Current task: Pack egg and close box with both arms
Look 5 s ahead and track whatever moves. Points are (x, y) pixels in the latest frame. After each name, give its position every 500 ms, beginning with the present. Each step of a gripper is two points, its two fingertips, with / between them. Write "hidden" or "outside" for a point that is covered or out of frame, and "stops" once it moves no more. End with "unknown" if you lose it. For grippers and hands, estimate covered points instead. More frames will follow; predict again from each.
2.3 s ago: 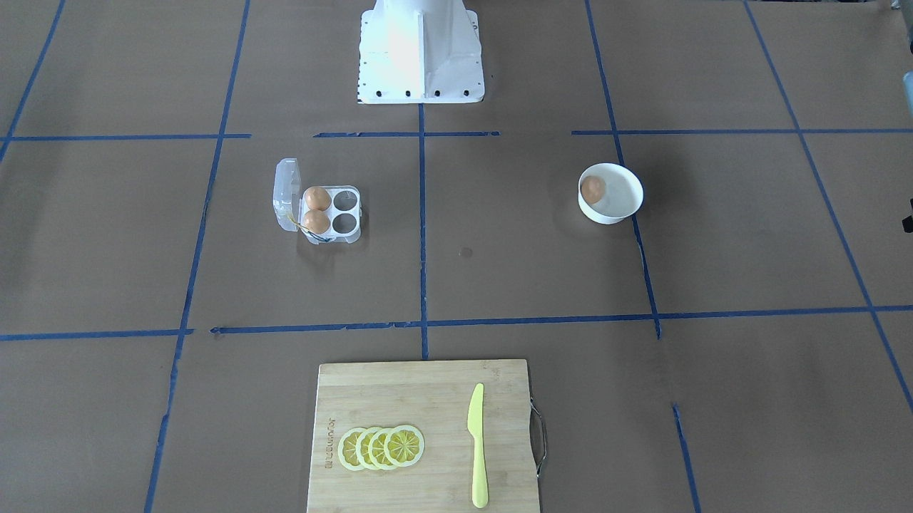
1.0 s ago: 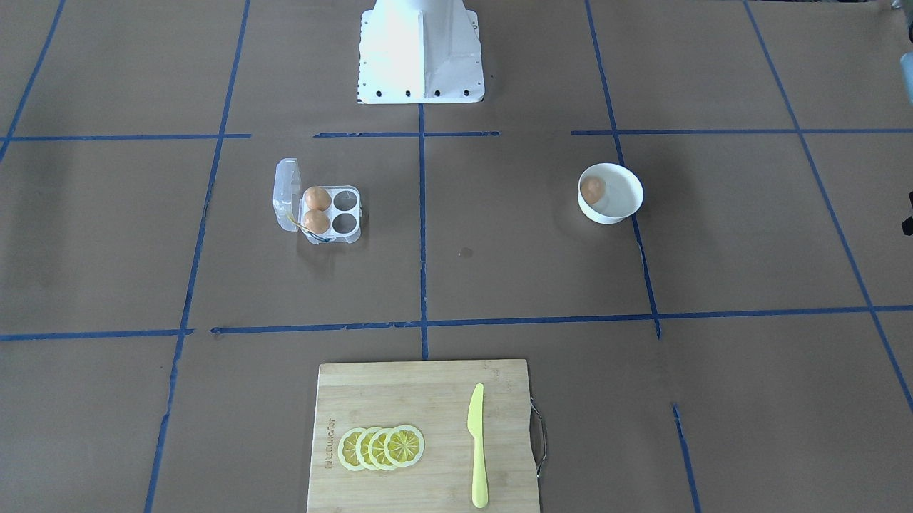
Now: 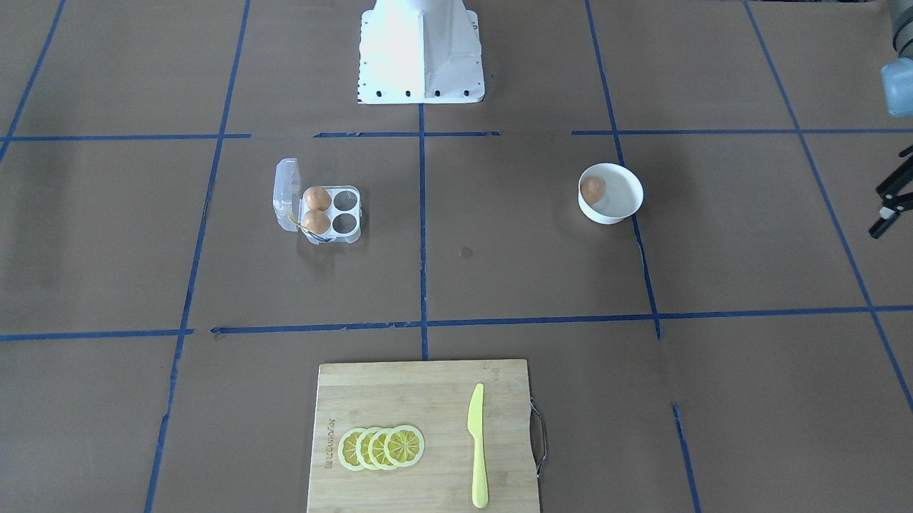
brown egg: (592, 188) (592, 188) (592, 188) (592, 188) (593, 189) (594, 190) (594, 190) (595, 190) (593, 195) (591, 200) (580, 204)
robot's left gripper: outside/(876, 240) (778, 235)/(726, 208) (681, 206)/(639, 195) (635, 199)/(606, 192) (619, 198)/(590, 190) (614, 204)/(585, 197) (609, 204)/(580, 197) (609, 204)/(580, 197) (606, 204)/(585, 198) (613, 209)/(590, 203) (593, 220)/(569, 212)

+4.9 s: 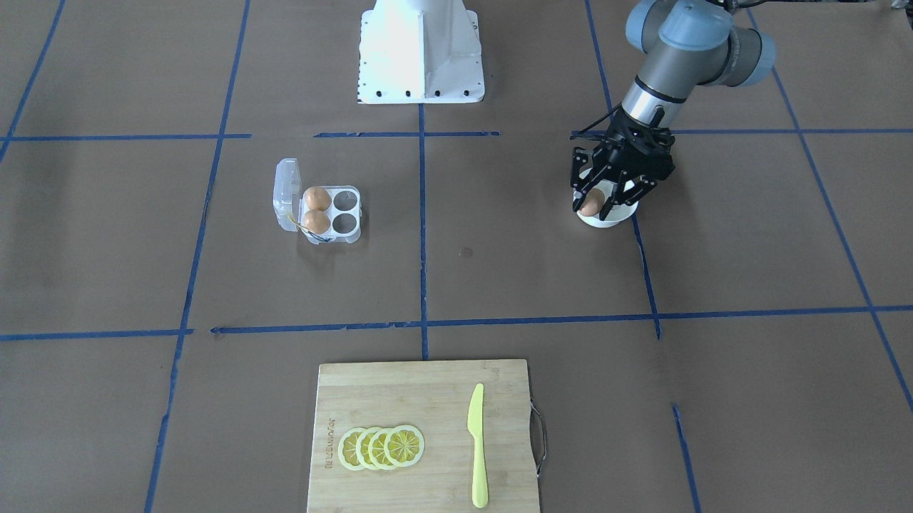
brown egg: (589, 204) (508, 206) (426, 207) (358, 198) (330, 189) (339, 193) (345, 197) stops
robot's left gripper: (599, 219)/(575, 211) (521, 228)/(497, 215) (433, 222)/(415, 202) (350, 211)/(335, 190) (324, 200)/(310, 180) (326, 204)/(311, 182) (339, 213)/(309, 170) (380, 240)/(345, 200) (511, 256)/(467, 220) (802, 320)/(731, 285) outside/(912, 267)

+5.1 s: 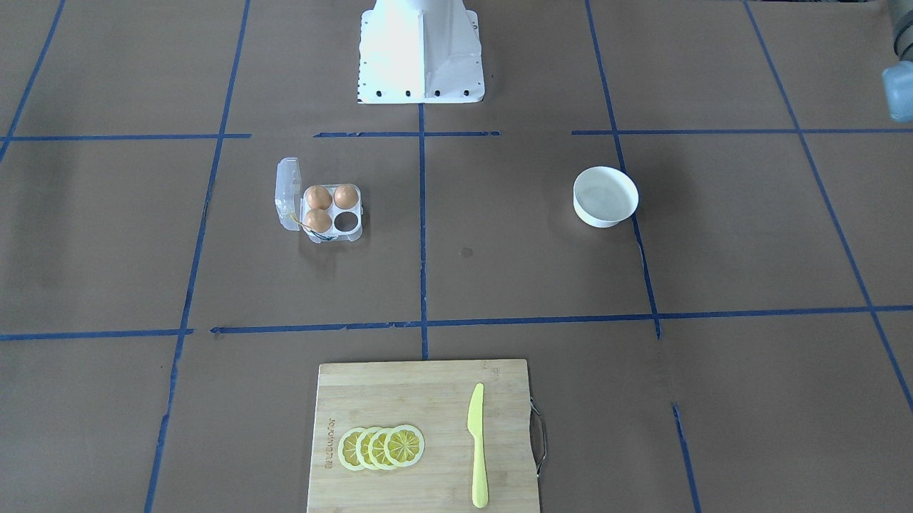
robot's right gripper: outside outside (47, 229)/outside (144, 200)/(104, 208) (242, 187)/(233, 189) (306, 191)/(306, 191) (274, 210)/(274, 210) (148, 231)/(139, 232) outside outside outside

